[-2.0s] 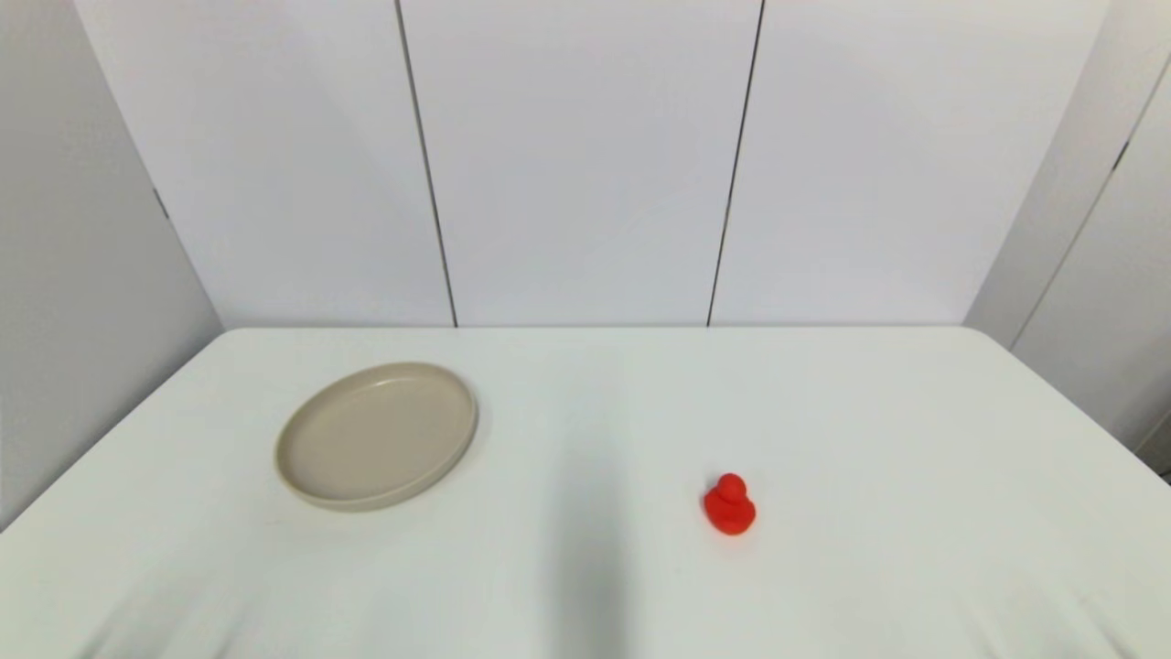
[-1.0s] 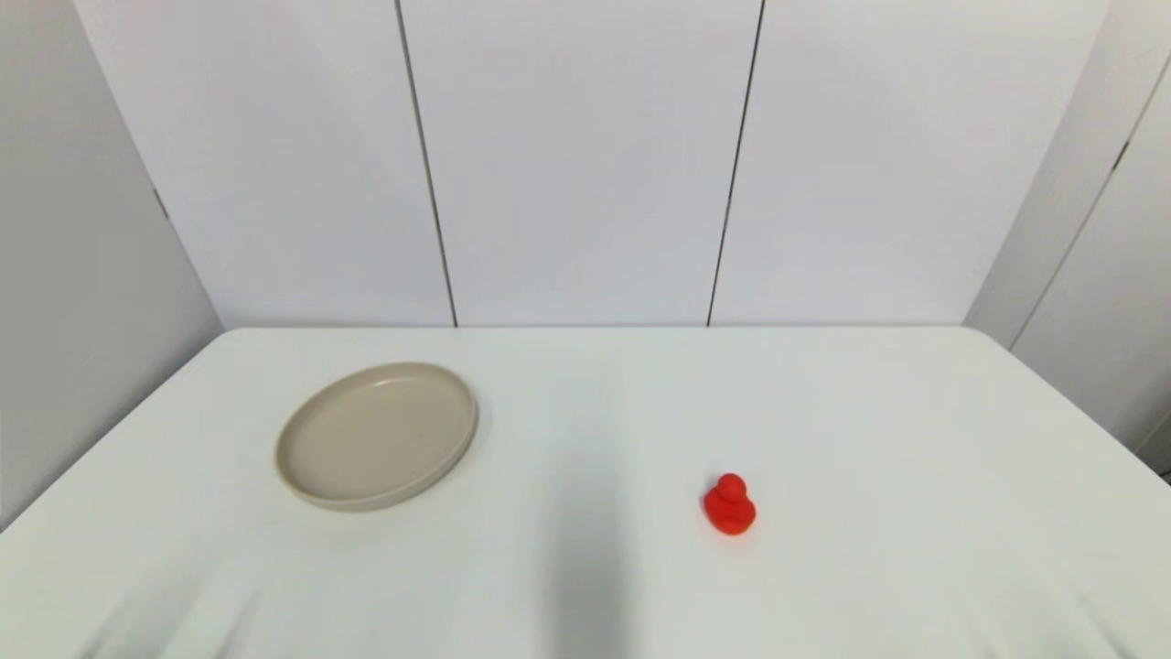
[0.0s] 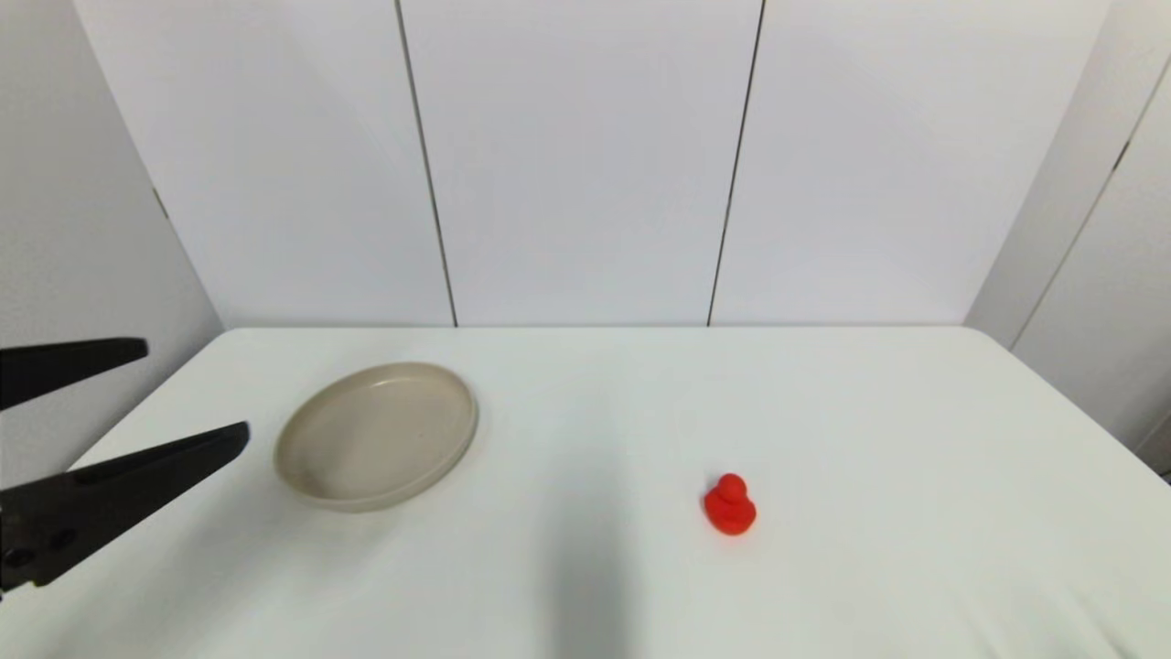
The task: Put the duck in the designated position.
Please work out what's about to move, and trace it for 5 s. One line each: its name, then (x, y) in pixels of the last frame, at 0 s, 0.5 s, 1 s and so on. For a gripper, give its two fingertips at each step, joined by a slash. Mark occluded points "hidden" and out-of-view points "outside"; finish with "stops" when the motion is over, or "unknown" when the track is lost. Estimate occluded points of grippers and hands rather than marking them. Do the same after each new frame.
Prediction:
robot's left gripper: (110, 377)/(213, 456) (444, 303)/(553, 428) (659, 365)/(778, 493) (699, 419)/(799, 520) (698, 445)/(785, 534) (712, 452)/(796, 536) (715, 462)/(795, 545) (715, 461)/(795, 542) (712, 468)/(790, 549) (733, 479)/(774, 520) (739, 488)/(751, 500)

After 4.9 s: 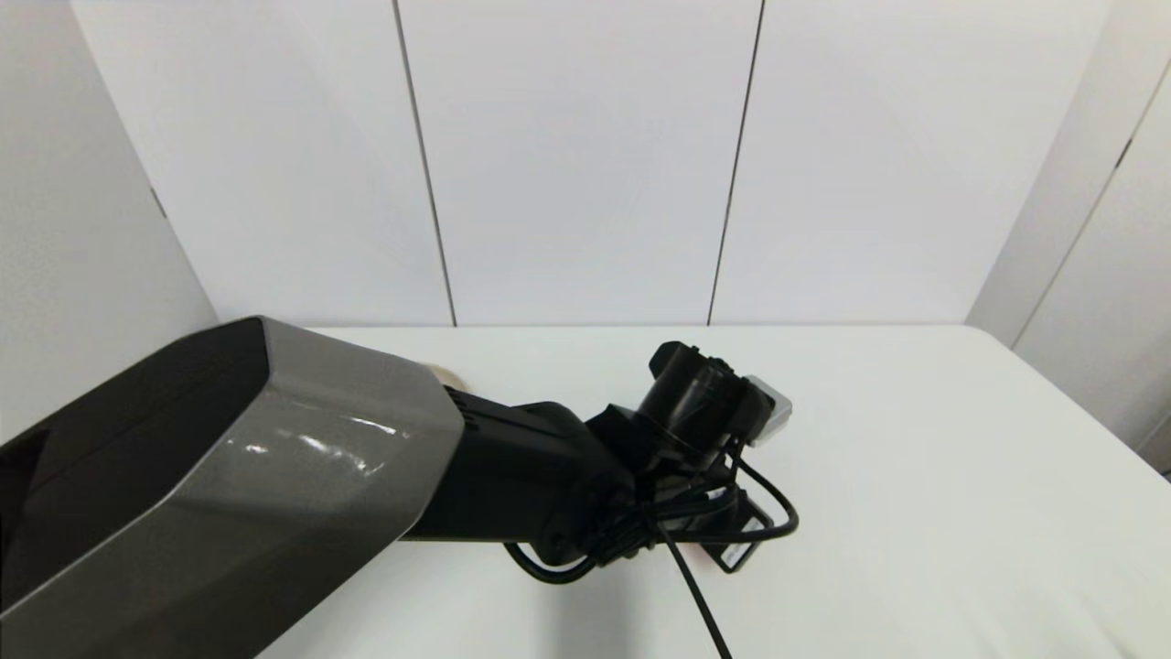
red rubber duck: hidden hidden hidden (291, 275) (230, 323) (198, 398) (204, 435) (222, 443) (228, 449) stops
robot's left gripper: (742, 489)/(753, 500) (730, 459)/(742, 471) (621, 337)/(634, 345) (379, 249)/(392, 253) (202, 306)/(217, 309) (192, 381)/(206, 384) (223, 408)/(235, 411) (239, 418)/(251, 421) (227, 418)/(274, 428) (183, 374)/(256, 391) (70, 257)/(182, 285)

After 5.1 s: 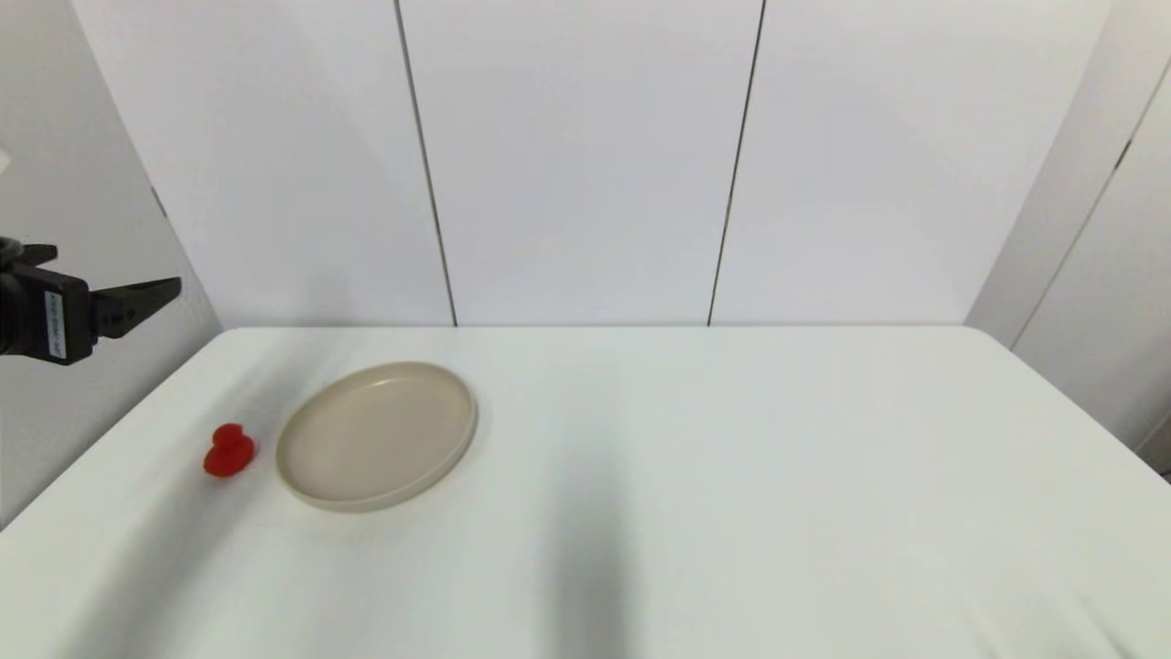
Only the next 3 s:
robot's left gripper: (63, 250)/(181, 280) (32, 385)/(160, 422) outside/(113, 631) outside outside stops

